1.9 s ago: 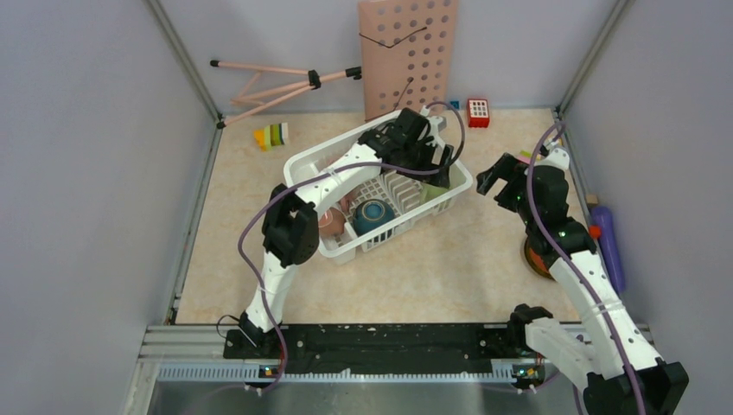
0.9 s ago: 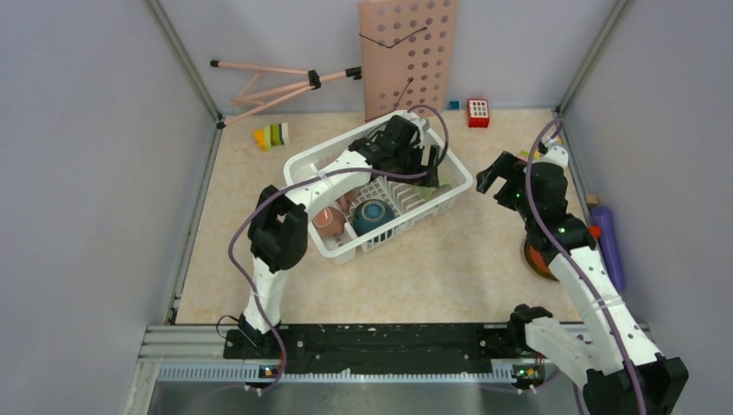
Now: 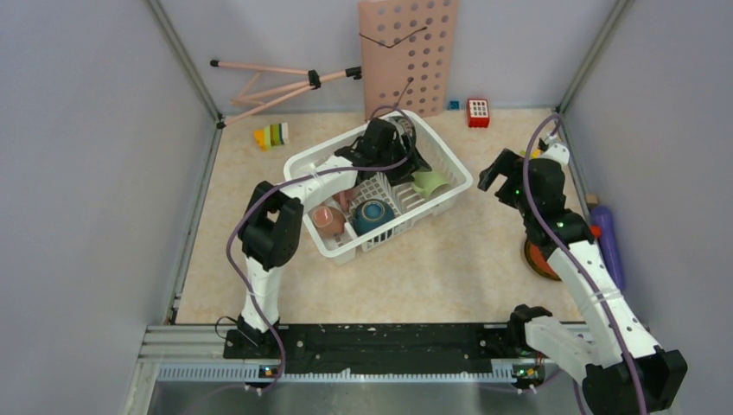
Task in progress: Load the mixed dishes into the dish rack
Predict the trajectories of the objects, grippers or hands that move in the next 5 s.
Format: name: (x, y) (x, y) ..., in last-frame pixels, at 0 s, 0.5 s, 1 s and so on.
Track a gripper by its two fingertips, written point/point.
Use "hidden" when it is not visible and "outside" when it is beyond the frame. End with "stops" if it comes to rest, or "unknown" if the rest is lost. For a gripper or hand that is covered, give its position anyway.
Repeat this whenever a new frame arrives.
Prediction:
light green mug: (431, 182) (431, 181) (431, 181) (431, 179) (432, 175) (429, 169) (420, 183) (423, 179) (414, 181) (393, 177) (378, 180)
robot's left gripper: (413, 179)/(429, 168) (399, 191)/(416, 177) (410, 194)/(423, 179) (422, 185)/(422, 185) (424, 176)/(426, 174) (417, 172)/(421, 173) (408, 184)/(410, 187) (411, 181)/(414, 184) (393, 169)/(408, 184) (344, 163)/(377, 171) (292, 182)/(327, 175)
robot's right gripper: (484, 173)/(516, 187) (483, 172)/(515, 186) (483, 172)/(515, 186) (483, 171)/(515, 186) (476, 169)/(508, 181) (459, 152)/(488, 164) (426, 162)/(453, 183) (417, 169)/(432, 184) (413, 167)/(430, 184) (387, 164)/(408, 177) (367, 170)/(390, 176)

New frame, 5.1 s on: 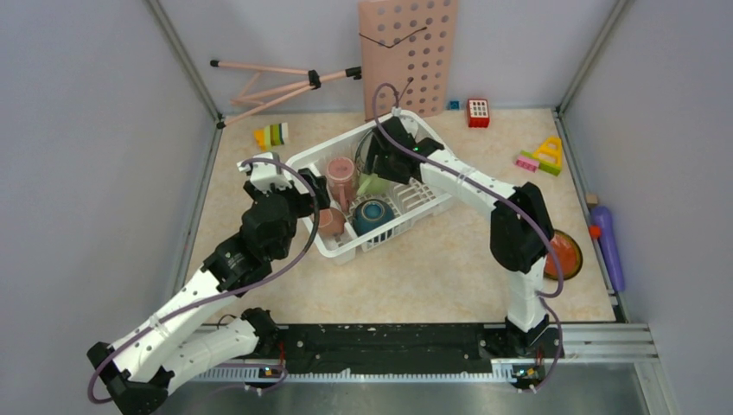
red-orange saucer: (553, 253) (553, 253) (553, 253) (553, 253) (553, 253) (553, 253) (553, 253) (555, 247) (532, 227) (523, 221) (522, 221)
yellow patterned plate with dark rim: (553, 253) (553, 253) (553, 253) (553, 253) (553, 253) (553, 253) (553, 253) (550, 248) (531, 227) (525, 221) (525, 221)
robot's left gripper: (288, 185)/(323, 177) (286, 188)/(321, 180) (288, 190)/(323, 182) (295, 191)/(331, 186) (307, 193)/(342, 194) (329, 199)/(360, 204) (337, 203)/(366, 209) stops
robot's right gripper: (366, 171)/(389, 177) (362, 183)/(385, 186) (355, 182)/(384, 187) (377, 165)/(410, 167) (491, 180)/(522, 196) (546, 237)/(565, 266) (567, 243)/(579, 273) (566, 243)/(574, 272) (529, 229)/(541, 254) (493, 238)/(505, 259) (530, 225)/(544, 255)

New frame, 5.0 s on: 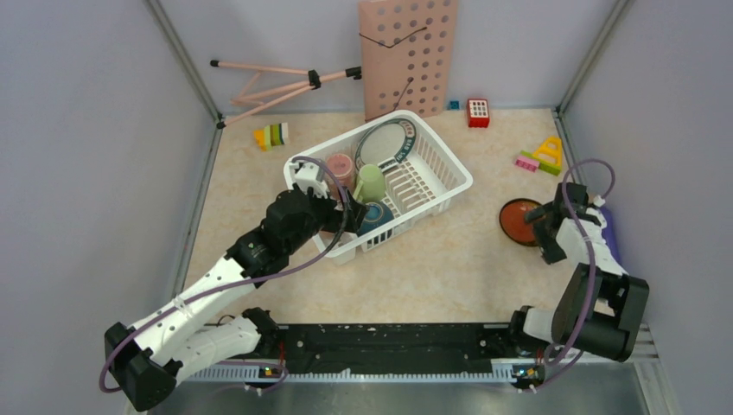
red-orange saucer: (522, 221) (525, 222) (522, 220) (490, 230) (484, 233) (472, 229) (466, 224) (460, 270) (469, 274) (469, 274) (461, 270)
yellow patterned plate with dark rim: (525, 221) (522, 219) (518, 218) (490, 227) (483, 231) (484, 232) (486, 231) (495, 228) stops
robot's left gripper: (337, 202)/(367, 207) (334, 201)/(364, 206) (334, 204)/(364, 208) (344, 204)/(373, 210) (369, 210)/(392, 220) (383, 207)/(405, 215) (378, 190)/(397, 193) (376, 198)/(395, 201) (380, 206)/(399, 211) (398, 228)/(416, 234) (400, 234)/(419, 241)
robot's right gripper: (529, 225)/(544, 255) (534, 233)/(539, 243) (530, 239)/(532, 241) (501, 245)/(501, 245) (500, 235)/(500, 235) (493, 226)/(493, 226) (488, 207)/(489, 207) (487, 231)/(487, 231) (475, 232)/(499, 252) (472, 253)/(497, 274) (464, 267)/(479, 279)

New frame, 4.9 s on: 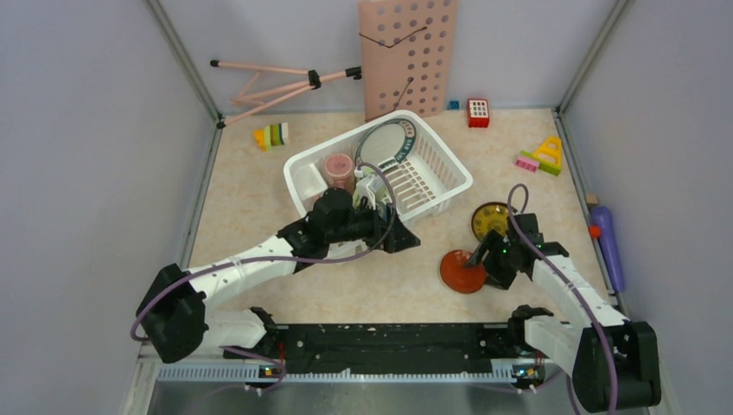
red-orange saucer: (463, 272) (448, 262) (443, 254) stops
yellow patterned plate with dark rim: (498, 226) (498, 226) (498, 226) (498, 226) (498, 226) (498, 226) (498, 224) (498, 217) (515, 187) (476, 148) (429, 168)
robot's left gripper: (400, 234)/(420, 241) (400, 236)/(419, 244) (392, 235)/(413, 244) (391, 235)/(412, 244) (386, 232)/(409, 242) (373, 231)/(397, 242) (368, 232)/(392, 242) (364, 231)/(390, 241) (365, 223)/(392, 232) (370, 181)/(393, 185) (389, 167)/(408, 172)
robot's right gripper: (465, 266)/(482, 280) (463, 270)/(463, 271) (462, 257)/(462, 257) (454, 254)/(463, 261) (473, 240)/(498, 261) (496, 237)/(509, 266) (499, 229)/(505, 248) (509, 244)/(509, 244) (541, 203)/(541, 203) (490, 165)/(490, 165) (453, 173)/(454, 173)

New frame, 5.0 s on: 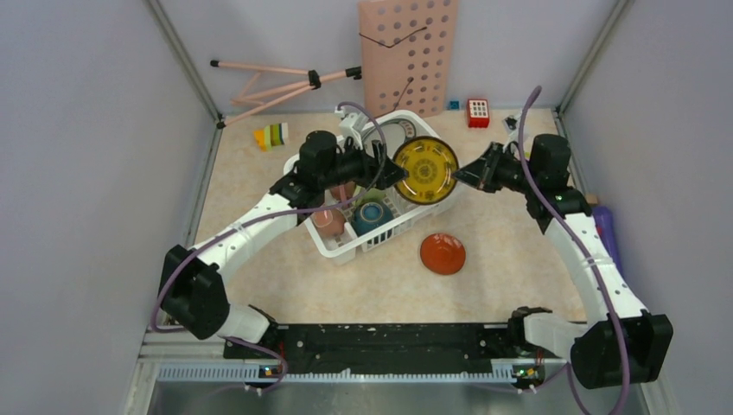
yellow patterned plate with dark rim: (425, 170) (416, 179) (406, 174) (415, 151) (419, 157) (406, 164) (402, 164) (405, 164) (406, 165) (404, 173) (405, 177)
robot's left gripper: (389, 168)/(408, 172) (402, 173)/(403, 173) (392, 169)/(393, 169) (400, 142)/(401, 143) (411, 149)/(413, 151) (396, 149)/(397, 150) (393, 148)/(394, 149) (393, 150)/(395, 151) (393, 158)/(395, 160) (391, 172)/(392, 173) (384, 168)/(394, 176)
robot's right gripper: (452, 173)/(453, 173) (442, 179)/(444, 179) (446, 172)/(468, 176) (493, 177)/(521, 192) (494, 175)/(521, 191) (486, 176)/(513, 190) (481, 177)/(507, 190) (478, 178)/(504, 191) stops

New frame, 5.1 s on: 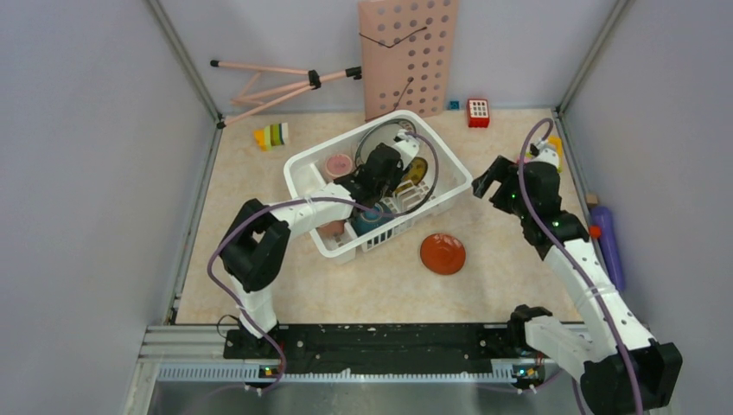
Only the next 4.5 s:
red-orange saucer: (442, 253) (442, 253) (441, 253) (438, 249) (443, 239) (451, 225) (440, 209) (417, 189) (400, 173) (406, 176)
robot's left gripper: (378, 166)/(392, 176) (373, 161)/(389, 170) (369, 165)/(389, 173) (367, 184)/(387, 190) (375, 189)/(393, 196) (399, 184)/(412, 188) (417, 188)/(425, 190) (419, 186)/(419, 186) (388, 163)/(389, 163) (397, 167)/(397, 167)
robot's right gripper: (475, 181)/(503, 194) (462, 231)/(486, 242) (447, 256)/(464, 268) (452, 254)/(454, 256) (463, 244)/(464, 244) (476, 224)/(476, 224) (459, 207)/(459, 207) (451, 187)/(471, 191) (504, 166)/(535, 178) (519, 174)/(548, 185)

